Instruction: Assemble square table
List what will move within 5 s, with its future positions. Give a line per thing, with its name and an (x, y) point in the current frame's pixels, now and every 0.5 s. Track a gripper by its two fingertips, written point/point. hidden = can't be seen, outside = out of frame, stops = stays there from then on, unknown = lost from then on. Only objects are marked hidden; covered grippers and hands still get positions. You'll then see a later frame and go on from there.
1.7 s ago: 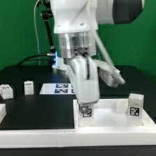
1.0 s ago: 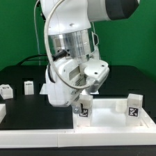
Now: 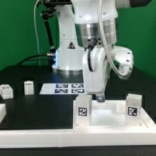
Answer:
white square tabletop: (107, 117) (107, 117) (107, 117) (107, 117) (107, 117) (107, 117) (108, 117) (108, 117) (108, 117) (101, 111) (96, 112)
white table leg with tags: (84, 111) (84, 111) (84, 111) (84, 111) (84, 111) (84, 111) (85, 111) (85, 112) (85, 112) (85, 105) (87, 106)
white table leg with tags: (133, 110) (133, 110) (133, 110) (133, 110) (133, 110) (133, 110) (135, 111) (135, 111) (135, 111) (130, 102) (126, 100)
gripper: (106, 86)/(102, 99) (106, 87)/(103, 100) (104, 92)/(101, 101) (106, 95)/(104, 103) (98, 97)/(103, 106) (103, 106)/(107, 114) (104, 108)/(107, 113) (105, 108)/(105, 109) (105, 108)/(105, 109) (95, 105)/(96, 105) (83, 105)/(84, 105)

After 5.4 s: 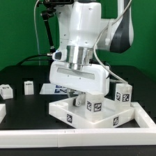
white square tabletop: (92, 112) (91, 110) (88, 110) (90, 108) (82, 105) (86, 106) (88, 108) (90, 109) (95, 111) (100, 113) (106, 113)
white table leg with tags: (95, 107) (107, 107) (111, 107) (116, 102) (113, 94) (115, 91) (110, 91) (108, 91) (112, 92) (116, 93) (121, 93)
white table leg with tags: (123, 98) (121, 94) (115, 92) (106, 88) (88, 85) hidden hidden (68, 91) (72, 92) (76, 93) (80, 93)
gripper: (74, 104)/(75, 105) (68, 104)/(70, 105) (62, 106)/(64, 106) (61, 106)/(63, 106) (54, 107)/(56, 107) (69, 114)/(70, 113) (70, 114)/(70, 114) (97, 127)/(97, 126) (99, 128)/(99, 127) (99, 128)/(99, 127) (102, 127)/(101, 126)

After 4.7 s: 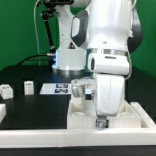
white square tabletop: (102, 114) (108, 113) (108, 115) (107, 117) stops
white table leg with tags: (118, 93) (123, 92) (124, 94) (123, 95) stops
white table leg with tags: (78, 94) (82, 93) (82, 94) stops
gripper: (100, 128)/(99, 127) (108, 126)/(108, 125) (108, 128)/(107, 127) (108, 131)/(105, 124) (108, 133)/(104, 123) (98, 116)/(96, 108) (55, 81)/(64, 78) (50, 81)/(68, 80) (26, 78)/(51, 78) (26, 79)/(52, 79) (17, 79)/(40, 77)

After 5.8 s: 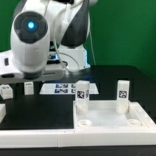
white table leg with tags: (29, 88) (29, 88) (29, 88) (29, 88) (30, 88) (31, 88) (29, 73) (33, 60) (45, 55) (60, 54) (74, 53)
gripper: (19, 84)/(40, 82) (19, 84)/(39, 83) (19, 84)/(37, 83) (20, 86)/(38, 85) (25, 86)/(33, 85) (25, 86)/(33, 85) (24, 64)/(33, 63) (22, 66)/(32, 65) (26, 47)/(37, 46) (44, 51)/(55, 51) (74, 49)/(87, 49)

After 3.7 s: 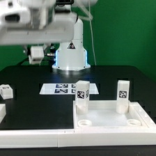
white table leg with tags: (36, 55) (51, 54) (66, 53) (80, 52) (109, 68) (137, 70) (135, 83) (133, 97) (135, 104) (135, 107) (135, 108)
gripper: (28, 57)/(38, 56) (26, 47)/(37, 47) (64, 51)/(76, 51) (72, 50)/(85, 51) (103, 68)/(115, 68) (130, 67)/(142, 66) (127, 81)/(139, 81) (127, 98)/(139, 97) (129, 102)/(141, 101) (128, 105)/(140, 105) (121, 106)/(147, 104)

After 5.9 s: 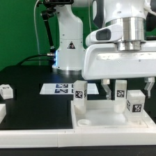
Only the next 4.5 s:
gripper: (114, 100)/(142, 98) (118, 103)/(147, 101) (123, 102)/(145, 102) (128, 101)/(141, 104) (127, 101)/(136, 106) (131, 100)/(135, 105) (122, 94)/(146, 103) (122, 102)/(152, 106) (126, 104)/(149, 106) (130, 104)/(141, 107)

